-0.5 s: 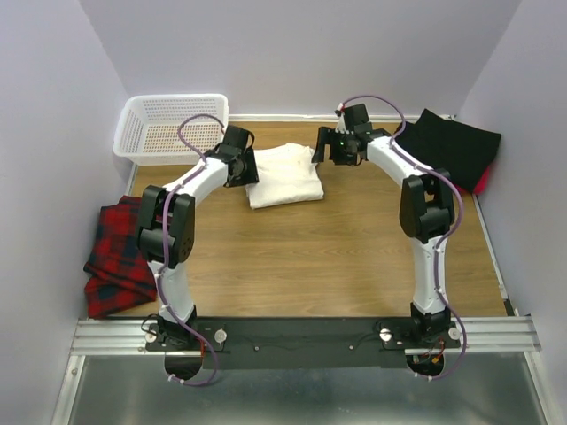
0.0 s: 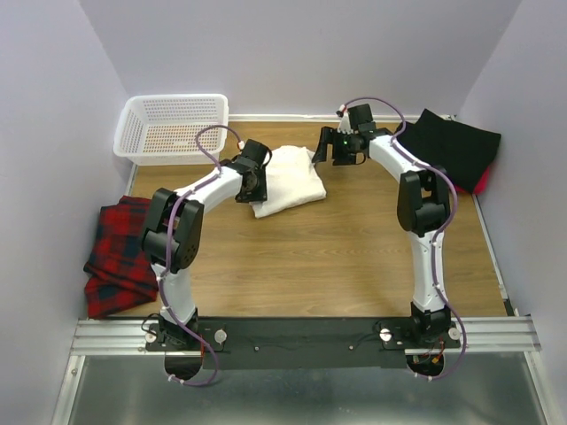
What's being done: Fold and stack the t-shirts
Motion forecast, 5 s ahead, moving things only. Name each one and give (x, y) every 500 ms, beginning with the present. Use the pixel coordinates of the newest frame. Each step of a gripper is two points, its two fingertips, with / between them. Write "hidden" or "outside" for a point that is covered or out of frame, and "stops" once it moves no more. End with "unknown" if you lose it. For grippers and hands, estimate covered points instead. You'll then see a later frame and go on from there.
folded white t-shirt: (287, 182) (283, 186) (278, 191) (278, 191) (269, 195) (264, 197) (294, 176) (334, 147) (377, 125) (424, 116) (440, 126)
robot's left gripper: (249, 201)/(261, 200) (248, 212)/(260, 213) (242, 212)/(255, 213) (230, 201)/(243, 198) (224, 198)/(237, 194) (218, 199)/(231, 196) (220, 199)/(232, 196) (222, 202)/(234, 199) (223, 202)/(235, 200) (225, 199)/(236, 196) (226, 198)/(237, 195)
robot's right gripper: (313, 161)/(332, 164) (309, 166)/(326, 169) (306, 169)/(322, 173) (293, 179)/(306, 182) (288, 186)/(294, 189) (289, 195)/(289, 195) (317, 174)/(317, 174) (361, 142)/(361, 142) (396, 112)/(396, 112) (460, 106)/(460, 106) (469, 129)/(469, 129)

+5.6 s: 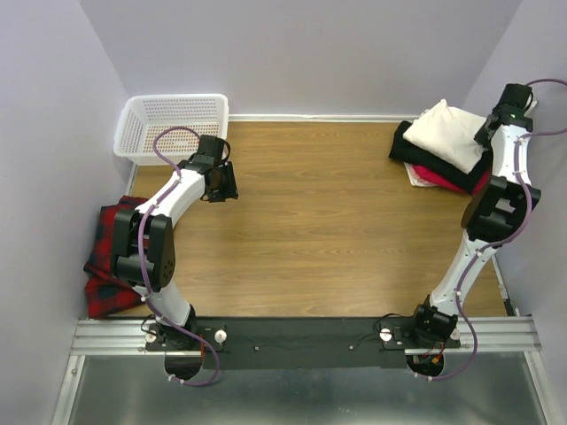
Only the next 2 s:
robot's left gripper: (226, 199)/(236, 197) (229, 194)/(240, 192) (224, 171)/(249, 169) (216, 165)/(243, 164) (206, 165)/(234, 164)
robot's right gripper: (481, 143)/(486, 146) (478, 130)/(492, 139) (414, 107)/(437, 115) (368, 145)/(394, 148) (349, 171)/(374, 171)

